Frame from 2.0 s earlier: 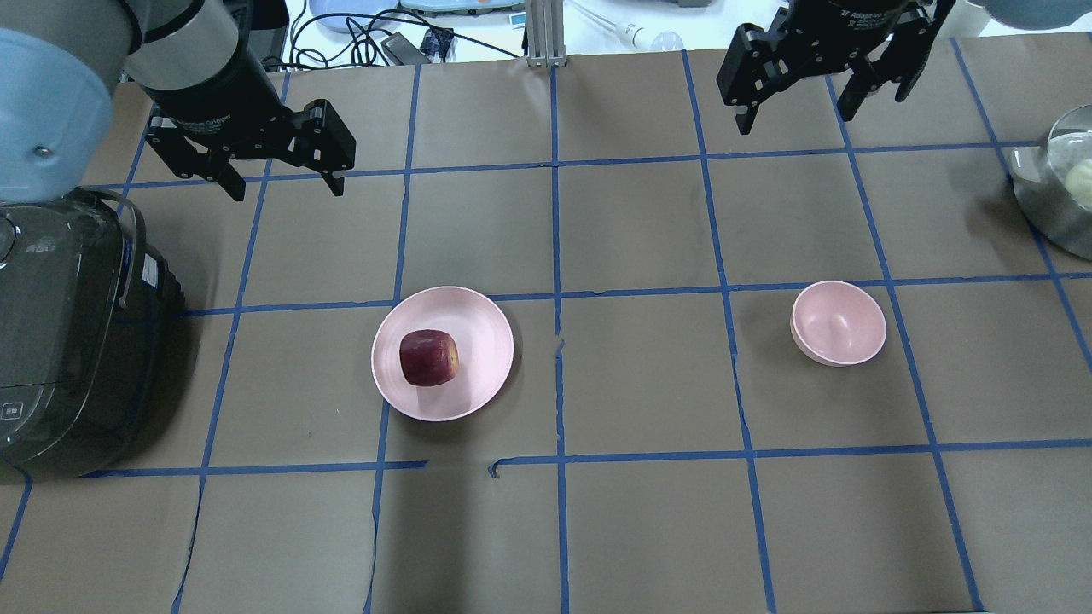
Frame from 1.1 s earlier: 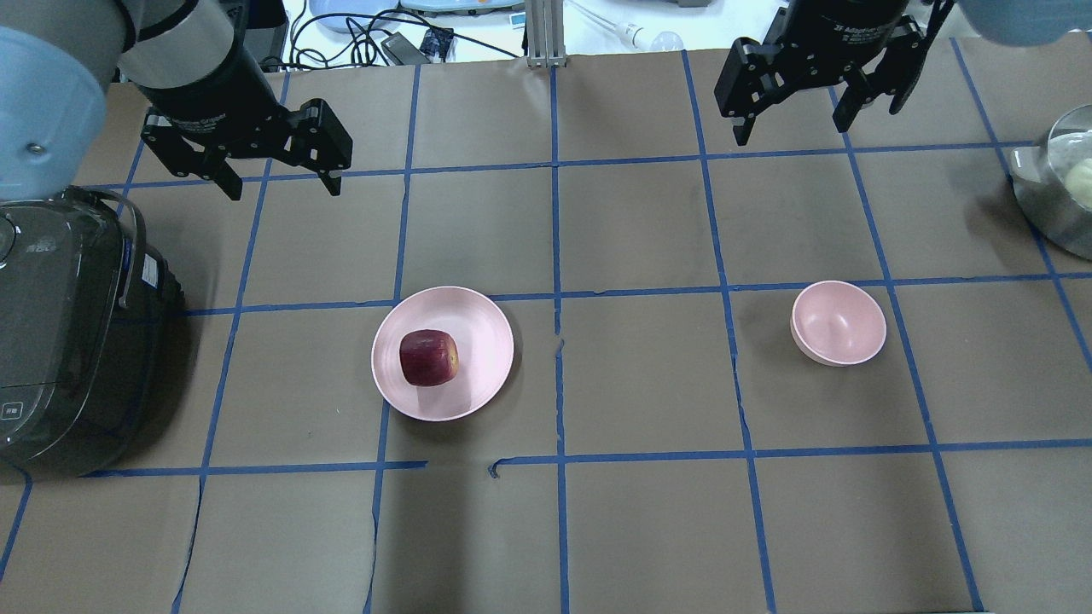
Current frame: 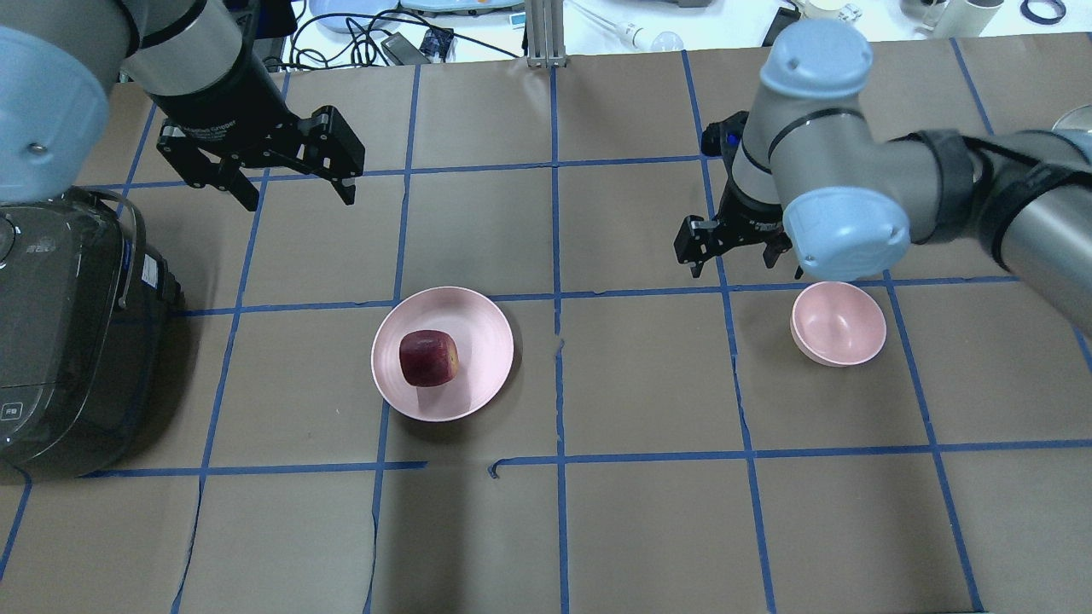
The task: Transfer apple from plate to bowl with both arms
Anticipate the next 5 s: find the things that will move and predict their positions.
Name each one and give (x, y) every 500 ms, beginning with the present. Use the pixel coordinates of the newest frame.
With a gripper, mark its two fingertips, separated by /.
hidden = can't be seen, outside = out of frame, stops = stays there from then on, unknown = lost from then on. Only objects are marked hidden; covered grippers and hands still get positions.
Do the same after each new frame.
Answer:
red apple: (428, 358) (428, 358) (427, 359) (424, 364) (428, 376) (432, 387) (432, 391) (436, 385) (457, 342) (513, 316) (575, 294)
small pink bowl: (838, 324) (838, 324) (838, 324) (831, 323) (796, 318) (761, 314) (675, 316) (647, 324) stops
robot's left gripper: (260, 207)/(348, 200) (325, 262)/(399, 255) (370, 320)/(434, 316) (390, 341)/(451, 339) (396, 348)/(457, 346) (414, 363)/(474, 369) (416, 374)/(473, 388) (422, 366)/(466, 377) (438, 329)/(484, 331) (486, 299)/(533, 286) (553, 285)/(598, 262)
robot's right gripper: (699, 263)/(767, 256) (721, 275)/(787, 269) (826, 287)/(889, 280) (838, 314)/(898, 306) (861, 313)/(869, 312) (823, 309)/(827, 309) (712, 316)/(715, 316) (687, 323)/(692, 323) (674, 309)/(712, 309) (675, 241)/(748, 240) (699, 164)/(793, 160)

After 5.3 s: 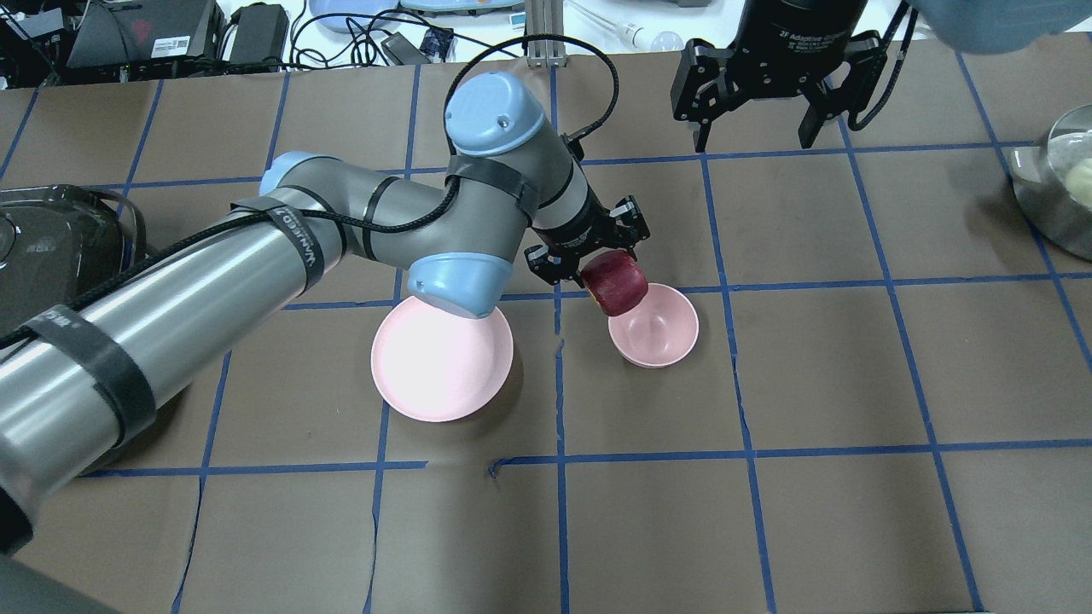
red apple: (614, 283) (638, 304) (650, 317) stops
robot's left gripper: (584, 282)/(629, 259) (609, 303)/(653, 282) (614, 312)/(660, 290) (597, 299)/(658, 275) (492, 279)/(557, 272) (335, 243)/(407, 236) (240, 201)/(325, 191) (217, 202)/(306, 195) stops

